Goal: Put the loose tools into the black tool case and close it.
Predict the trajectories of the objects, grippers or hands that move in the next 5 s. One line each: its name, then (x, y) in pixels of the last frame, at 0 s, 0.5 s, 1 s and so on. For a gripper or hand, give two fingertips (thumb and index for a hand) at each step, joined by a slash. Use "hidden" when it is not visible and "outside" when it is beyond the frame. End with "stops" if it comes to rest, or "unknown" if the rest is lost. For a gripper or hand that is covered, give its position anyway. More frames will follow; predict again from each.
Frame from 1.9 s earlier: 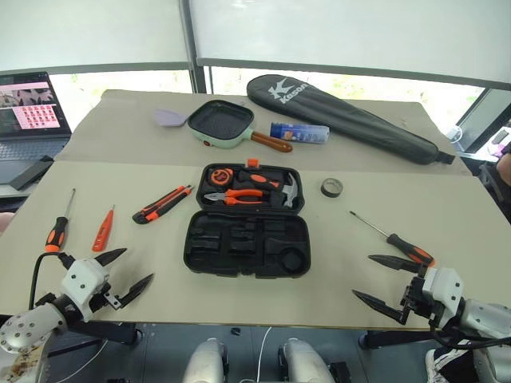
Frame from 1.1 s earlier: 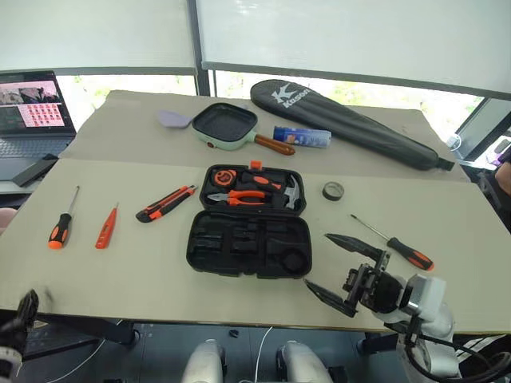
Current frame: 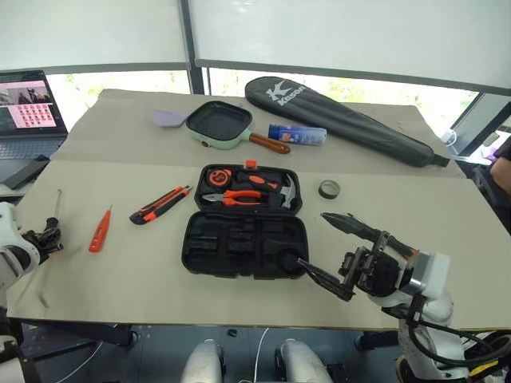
black and orange screwdriver: (53, 227) (79, 179) (201, 204) (239, 218) stops
black smartphone: (27, 172) (38, 167) (33, 169) (35, 167) (38, 166) (37, 167) (38, 168) (39, 171) stops
left gripper: (53, 229)/(61, 234) (82, 169)/(94, 176) (191, 199)/(191, 206) (227, 213)/(224, 221) (232, 207)/(228, 222) (239, 207)/(240, 218) (244, 208)/(247, 216) (249, 209)/(251, 216) (253, 211)/(254, 215) (242, 208)/(249, 222) (218, 208)/(230, 235)
right gripper: (320, 214)/(297, 259) (342, 210)/(317, 253) (348, 227)/(326, 268) (349, 232)/(326, 271) (344, 233)/(322, 272) (341, 236)/(320, 276) (340, 238)/(320, 277) (340, 240)/(320, 278) (340, 242)/(320, 278) (376, 250)/(350, 279) (437, 273)/(401, 291)

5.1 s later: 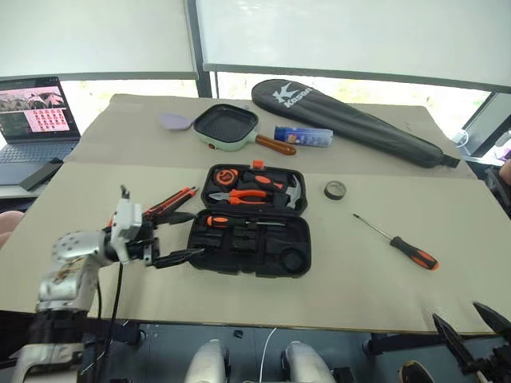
black and orange screwdriver: (237, 222) (233, 223) (235, 222) (227, 223) (234, 221) (234, 220) (233, 220) stops
black and orange screwdriver: (403, 247) (398, 243) (402, 245) (341, 212) (280, 225) (269, 230) (270, 232) (268, 234) stops
orange voltage tester pen: (109, 231) (104, 234) (106, 231) (94, 238) (103, 230) (104, 230) (102, 231) stops
orange and black utility knife: (167, 205) (163, 207) (164, 205) (154, 209) (162, 204) stops
roll of black tape: (335, 190) (331, 188) (334, 188) (323, 185) (333, 185) hidden hidden hidden (330, 185) stops
black tool case: (251, 223) (247, 222) (248, 223) (240, 221) (248, 220) (248, 220) (247, 221) (245, 222) stops
black smartphone: (40, 175) (34, 180) (34, 176) (21, 183) (30, 172) (31, 171) (29, 172) stops
left gripper: (196, 216)/(205, 250) (205, 227)/(209, 264) (224, 229)/(227, 270) (201, 232)/(212, 268) (173, 244)/(187, 277) (165, 243)/(180, 277) (163, 242)/(179, 275) (163, 240)/(180, 272) (156, 240)/(175, 268) (109, 257)/(137, 274) (54, 275)/(91, 275)
right gripper: (473, 302)/(433, 314) (464, 239)/(430, 259) (414, 241)/(402, 254) (338, 209)/(337, 220) (280, 223)/(280, 231) (271, 227)/(270, 234) (270, 225)/(269, 234) (256, 217)/(254, 228) (258, 225)/(257, 234) (285, 215)/(278, 242) (312, 210)/(306, 252)

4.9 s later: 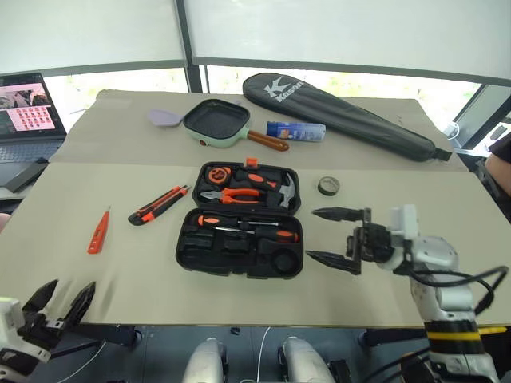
orange voltage tester pen: (99, 232) (102, 230) (99, 231) (101, 229) (136, 207) (201, 230) (222, 233) (224, 232) (221, 235) stops
black smartphone: (26, 176) (31, 173) (25, 172) (28, 171) (32, 168) (31, 168) (35, 166) (37, 166) (30, 170) stops
left gripper: (58, 279)/(95, 282) (39, 256)/(77, 248) (114, 221)/(119, 226) (107, 225)/(111, 229) (134, 205)/(140, 209) (193, 229)/(192, 235) (215, 231)/(212, 238) (217, 231)/(215, 238) (215, 232)/(212, 240) (221, 226)/(212, 249) (232, 215)/(231, 226)
right gripper: (311, 211)/(305, 252) (315, 203)/(309, 253) (294, 197)/(292, 251) (295, 203)/(294, 257) (313, 211)/(309, 264) (321, 219)/(316, 271) (321, 227)/(316, 279) (325, 225)/(317, 271) (325, 226)/(315, 269) (321, 227)/(313, 271) (318, 230)/(310, 273)

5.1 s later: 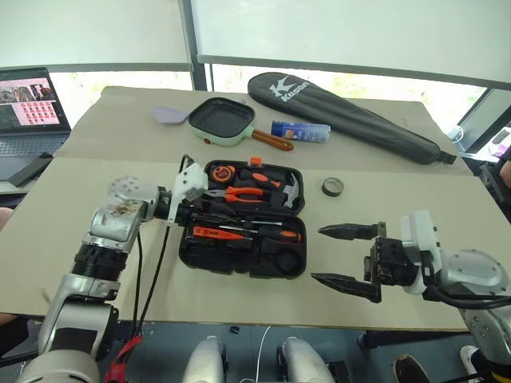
orange and black utility knife: hidden (165, 202) (162, 204) (165, 204) (170, 203) (168, 204) (169, 204) (192, 223) (230, 253) (234, 253) (230, 254)
black smartphone: (30, 170) (34, 168) (33, 174) (35, 174) (40, 173) (29, 167) (23, 155) (27, 153) (24, 151) (23, 152) (18, 153)
left gripper: (235, 212)/(236, 220) (236, 233)/(237, 238) (225, 231)/(225, 237) (159, 239)/(173, 246) (90, 230)/(120, 241) (145, 192)/(164, 204) (168, 197)/(176, 210) (190, 213)/(189, 234) (226, 243)/(218, 266) (229, 244)/(221, 266) (231, 243)/(225, 262)
right gripper: (317, 231)/(310, 274) (316, 223)/(308, 267) (317, 221)/(308, 265) (331, 219)/(317, 260) (344, 213)/(325, 252) (337, 205)/(315, 245) (335, 218)/(319, 263) (333, 244)/(326, 295) (328, 249)/(322, 296) (325, 243)/(318, 289) (324, 238)/(316, 282)
hand on the left: outside outside (6, 181)/(15, 185) (23, 173)/(36, 176) (35, 173)/(49, 175) (24, 173)/(40, 173) (11, 165)/(38, 165) (6, 161)/(38, 162) (8, 162)/(36, 158) (3, 161)/(34, 160) (3, 164)/(29, 159)

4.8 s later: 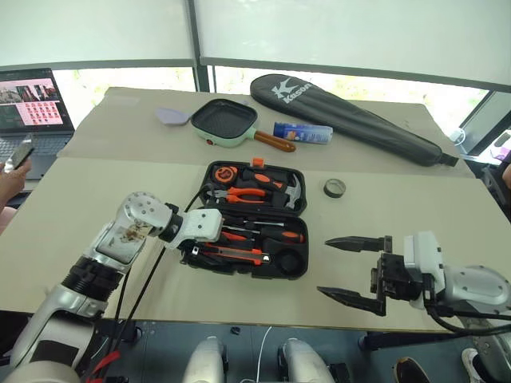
roll of black tape: (335, 188) (335, 188) (336, 189) (339, 191) (338, 190) (336, 189) (334, 187) (329, 186) (292, 233) (290, 253) (290, 259)
left gripper: (227, 243)/(219, 265) (238, 245)/(234, 257) (244, 247)/(243, 253) (244, 244)/(243, 251) (223, 212)/(234, 232) (206, 206)/(218, 230) (189, 200)/(203, 229) (189, 203)/(201, 237) (195, 224)/(199, 264) (197, 237)/(199, 278) (182, 228)/(194, 259)
right gripper: (324, 242)/(316, 287) (324, 232)/(315, 275) (324, 225)/(313, 266) (330, 225)/(316, 263) (357, 219)/(337, 249) (344, 205)/(329, 230) (331, 190)/(321, 210) (325, 181)/(320, 195) (290, 236)/(283, 247) (288, 258)/(282, 269) (288, 244)/(286, 260)
hand on the left: (3, 164)/(30, 160) (2, 165)/(27, 159) (5, 165)/(30, 157) (12, 165)/(39, 158) (12, 169)/(37, 160) (8, 169)/(30, 160) stops

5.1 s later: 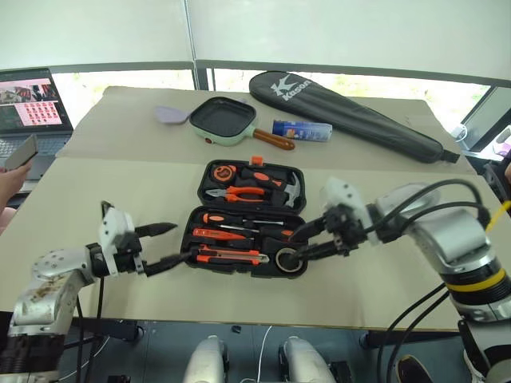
black and orange screwdriver: (234, 219) (232, 219) (237, 227) (245, 239) (244, 238) (242, 239) (242, 235) (242, 231) hidden hidden hidden
black and orange screwdriver: (270, 232) (268, 232) (272, 241) (282, 252) (280, 251) (280, 252) (281, 246) (281, 241) hidden hidden hidden
orange voltage tester pen: (219, 235) (216, 234) (220, 242) (229, 256) (228, 255) (226, 256) (227, 253) (229, 250) hidden hidden hidden
orange and black utility knife: (232, 256) (229, 256) (232, 265) (243, 279) (242, 278) (241, 279) (243, 276) (246, 272) hidden hidden hidden
roll of black tape: (289, 259) (287, 260) (292, 271) (305, 282) (303, 282) (303, 282) (305, 276) (306, 269) hidden hidden hidden
black tool case: (247, 220) (245, 220) (249, 228) (259, 239) (258, 239) (256, 239) (257, 227) (258, 215) (255, 225) (255, 243) (254, 261)
black smartphone: (21, 153) (16, 154) (16, 154) (21, 155) (21, 154) (15, 156) (13, 155) (10, 153) (13, 157) (18, 165) (23, 172)
left gripper: (178, 226)/(193, 254) (191, 207)/(195, 218) (201, 208)/(200, 213) (205, 225)/(204, 231) (183, 191)/(204, 199) (211, 202)/(211, 207) (206, 197)/(206, 202) (201, 192)/(202, 197) (197, 200)/(197, 205) (197, 214)/(197, 220) (197, 229)/(196, 235)
right gripper: (288, 239)/(286, 258) (296, 224)/(296, 233) (303, 225)/(305, 231) (315, 234)/(316, 239) (333, 206)/(315, 220) (306, 207)/(304, 212) (309, 199)/(308, 205) (312, 192)/(311, 198) (312, 215)/(311, 220) (308, 250)/(305, 255) (303, 284)/(300, 290)
hand on the left: (5, 169)/(31, 163) (3, 171)/(27, 163) (3, 169)/(27, 162) (6, 167)/(32, 164) (13, 160)/(30, 164) (2, 169)/(27, 165) (2, 168)/(23, 163) (2, 166)/(19, 160) (3, 167)/(20, 164) (7, 168)/(24, 171) (10, 170)/(27, 179)

